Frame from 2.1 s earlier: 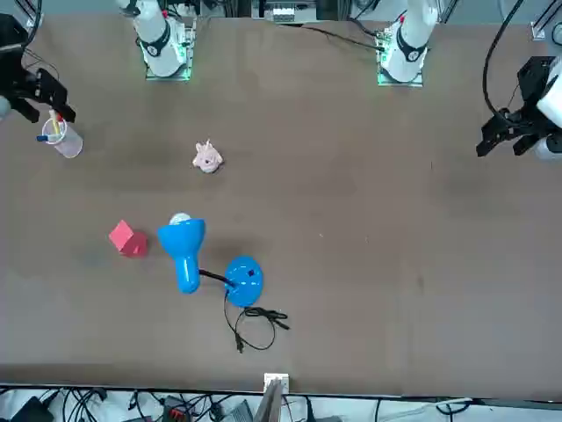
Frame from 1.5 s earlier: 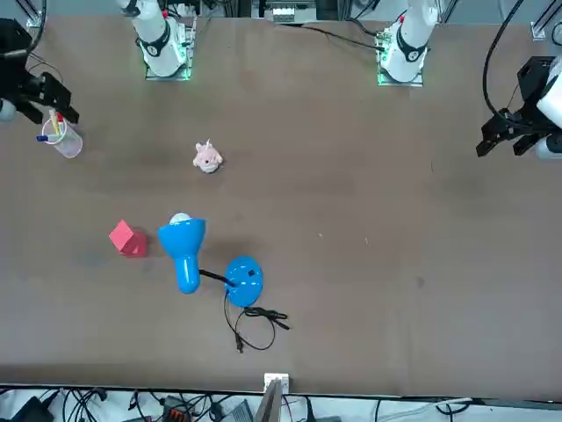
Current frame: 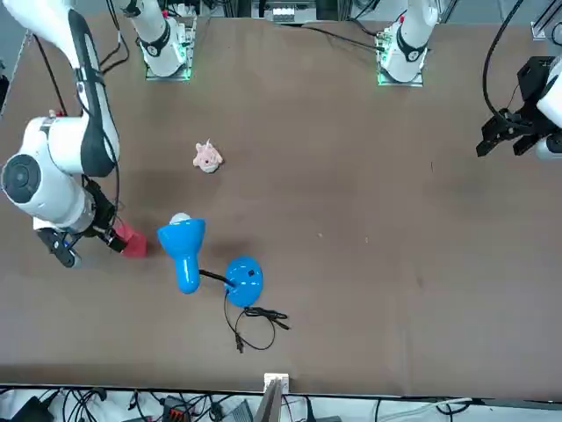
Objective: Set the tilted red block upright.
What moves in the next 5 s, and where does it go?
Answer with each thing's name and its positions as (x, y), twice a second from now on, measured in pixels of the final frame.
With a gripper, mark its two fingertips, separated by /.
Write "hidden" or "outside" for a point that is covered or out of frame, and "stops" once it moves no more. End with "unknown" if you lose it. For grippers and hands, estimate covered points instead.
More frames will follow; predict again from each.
left gripper: (123, 249)/(111, 234) (125, 250)/(113, 234) (122, 251)/(111, 234) (125, 251)/(114, 234) (126, 251)/(114, 234) (126, 252)/(115, 235) (127, 252)/(116, 235) (130, 253)/(117, 235) (131, 248)/(114, 235) (130, 242)/(110, 235) (132, 237)/(109, 236)

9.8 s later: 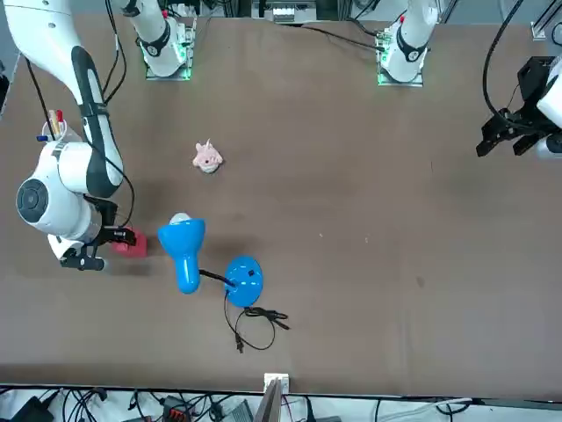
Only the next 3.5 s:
left gripper: (135, 242)/(111, 241) (133, 242)/(109, 241) (135, 242)/(110, 241) (136, 242)/(112, 241) (135, 239)/(110, 239) (132, 240)/(105, 239) (113, 220)/(84, 220) (95, 200)/(62, 201)

